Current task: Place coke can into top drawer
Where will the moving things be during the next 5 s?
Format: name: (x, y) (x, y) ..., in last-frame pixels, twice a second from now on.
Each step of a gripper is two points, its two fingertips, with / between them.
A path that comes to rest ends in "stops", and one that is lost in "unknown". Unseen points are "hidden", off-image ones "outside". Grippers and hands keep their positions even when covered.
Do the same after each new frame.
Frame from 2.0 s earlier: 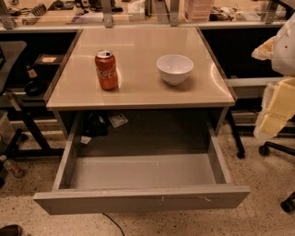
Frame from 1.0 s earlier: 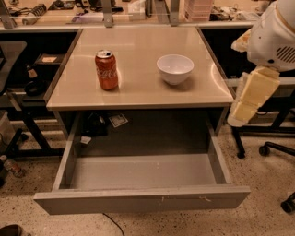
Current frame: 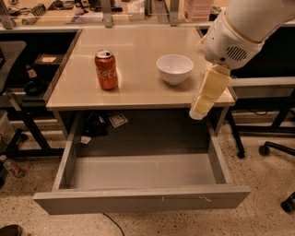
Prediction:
robot gripper with yellow fingers: (196, 116)/(196, 46) (180, 113)/(188, 48) (156, 102)/(169, 48) (139, 92)/(156, 48) (130, 88)/(147, 48) (121, 83)/(138, 47) (114, 78)/(130, 46) (108, 76)/(123, 46) (103, 75)/(118, 46) (97, 74)/(112, 47) (95, 72)/(107, 51)

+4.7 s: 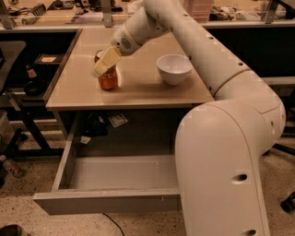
red coke can: (106, 70) (106, 69) (107, 69) (107, 68) (112, 71) (120, 75) (128, 80) (132, 87) (132, 102) (132, 124) (131, 147)
robot gripper with yellow fingers: (95, 74)/(110, 47) (95, 71)/(105, 53) (96, 69)/(103, 55) (96, 67)/(103, 56) (101, 70)/(107, 59) (107, 74)/(113, 62) (114, 78)/(120, 65) (117, 85)/(124, 71) (117, 100)/(123, 86) (116, 122)/(122, 109) (116, 143)/(121, 131)

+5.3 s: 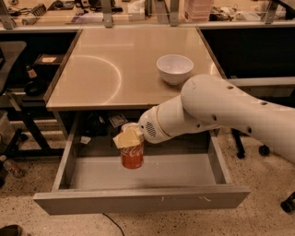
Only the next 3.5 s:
red coke can: (132, 147) (131, 156) (130, 163) (128, 160) stops
robot gripper with yellow fingers: (116, 143)/(122, 131) (116, 152)/(121, 141) (116, 159)/(121, 149) (116, 156)/(120, 146) stops

